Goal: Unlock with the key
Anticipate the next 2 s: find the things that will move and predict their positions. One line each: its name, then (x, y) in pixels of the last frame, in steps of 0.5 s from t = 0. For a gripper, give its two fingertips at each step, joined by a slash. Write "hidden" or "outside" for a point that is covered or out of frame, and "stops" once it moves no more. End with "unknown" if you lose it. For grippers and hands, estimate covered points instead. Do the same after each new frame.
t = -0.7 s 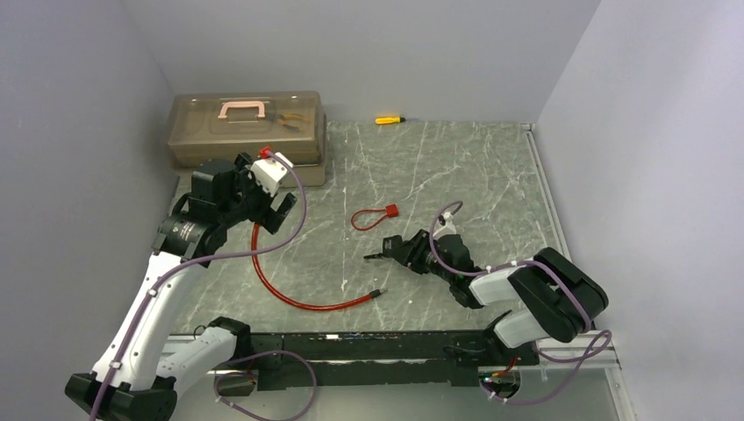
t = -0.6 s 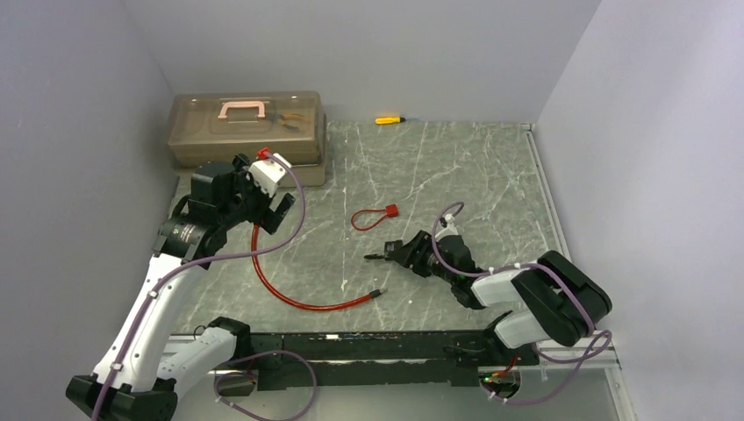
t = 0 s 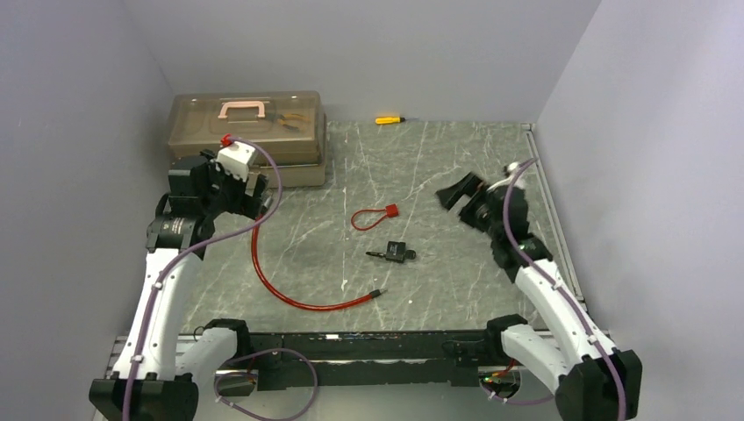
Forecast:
robot's left gripper: (228, 178)/(263, 195) (237, 208)/(268, 217) (233, 210)/(264, 215) (238, 205)/(269, 212) unknown
robot's right gripper: (439, 193)/(463, 208) (497, 210)/(526, 227) (488, 205)/(519, 217) (483, 206)/(514, 216) unknown

